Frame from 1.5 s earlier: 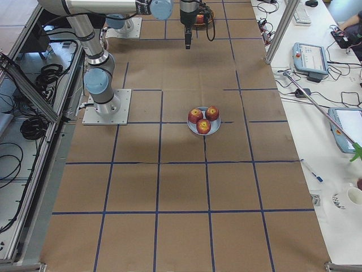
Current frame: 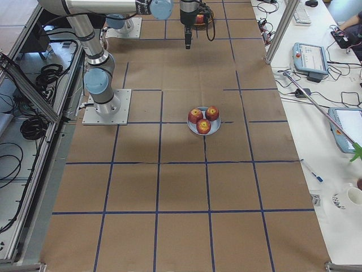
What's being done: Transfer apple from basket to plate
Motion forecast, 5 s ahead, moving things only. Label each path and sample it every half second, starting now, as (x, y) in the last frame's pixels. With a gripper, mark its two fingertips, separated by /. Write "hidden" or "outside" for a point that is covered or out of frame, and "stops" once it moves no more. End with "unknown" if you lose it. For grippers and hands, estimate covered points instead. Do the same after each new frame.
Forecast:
robot's left gripper: outside outside outside (197, 1)/(194, 7) (202, 7)/(199, 13) (206, 10)/(201, 16) (204, 13)/(200, 19) (202, 17)/(198, 23) (201, 18)/(198, 23) (203, 16)/(200, 20) (204, 16)/(202, 21)

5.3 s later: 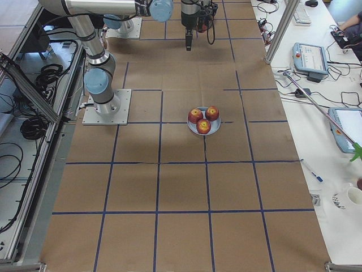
red-yellow apple: (204, 26) (206, 44) (206, 51) (205, 54) (204, 57) stops
robot's left gripper: (202, 26)/(201, 31) (204, 46)/(203, 51) (205, 54)/(204, 60) (204, 56)/(203, 61) (204, 57)/(202, 62) (204, 56)/(202, 63) (205, 46)/(203, 55) (201, 14)/(199, 22) outside outside outside
robot's right gripper: (190, 38)/(189, 50) (190, 38)/(188, 50) (190, 38)/(188, 50) (190, 38)/(188, 50) (189, 39)/(188, 50) (189, 40)/(188, 51) (189, 40)/(188, 51) (190, 39)/(188, 51) (196, 39)/(194, 50) (205, 34)/(204, 45) (209, 40)/(208, 50)

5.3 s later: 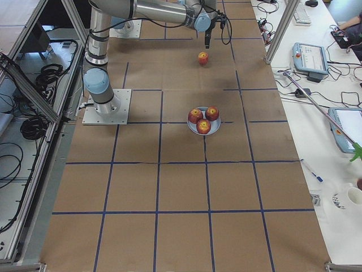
red-yellow apple: (203, 58) (203, 58) (205, 57) (209, 54) (213, 49) (213, 69) (213, 93) (208, 108) (206, 111) stops
robot's right gripper: (209, 47)/(207, 55) (205, 54)/(204, 63) (204, 57)/(202, 64) (210, 52)/(209, 58) (214, 49)/(214, 55) (215, 70)/(217, 78) (210, 98)/(213, 107) (206, 107)/(209, 115) (205, 108)/(208, 116) (204, 106)/(209, 119) (206, 100)/(211, 113)

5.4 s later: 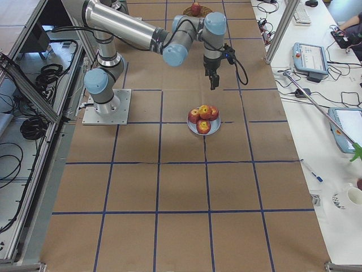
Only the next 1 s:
robot's right gripper: (208, 77)/(212, 90) (197, 44)/(199, 56) (185, 38)/(185, 50)

